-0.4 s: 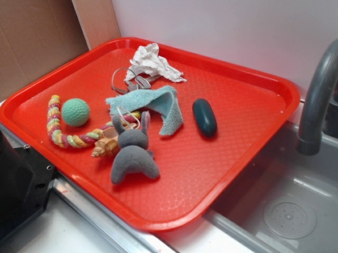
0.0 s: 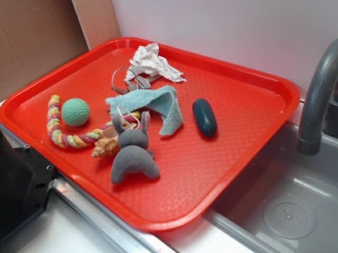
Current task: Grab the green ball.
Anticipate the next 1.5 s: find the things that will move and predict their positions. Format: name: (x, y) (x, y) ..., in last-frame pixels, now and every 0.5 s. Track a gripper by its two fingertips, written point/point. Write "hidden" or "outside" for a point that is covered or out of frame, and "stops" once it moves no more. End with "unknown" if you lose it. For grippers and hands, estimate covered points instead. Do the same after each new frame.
robot's right gripper: outside (56, 32)/(71, 48) (67, 63)/(75, 79) (70, 95)/(78, 112)

